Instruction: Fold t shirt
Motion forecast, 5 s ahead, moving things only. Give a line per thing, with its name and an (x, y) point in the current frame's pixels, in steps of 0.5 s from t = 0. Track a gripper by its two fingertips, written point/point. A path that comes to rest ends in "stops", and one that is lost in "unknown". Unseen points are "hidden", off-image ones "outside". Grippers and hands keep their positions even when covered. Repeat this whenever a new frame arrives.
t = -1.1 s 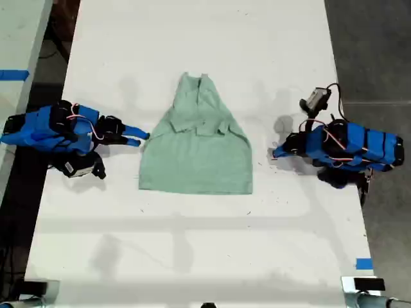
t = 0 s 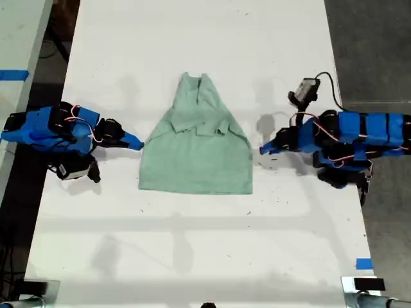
green t-shirt: (196, 146) (200, 147) (210, 152) (205, 150) stops
robot's right gripper: (267, 151)/(272, 152) (250, 158)/(252, 158) (241, 150)/(242, 150) (217, 159)/(225, 158) (246, 152)/(247, 152) (271, 158)/(271, 158) stops

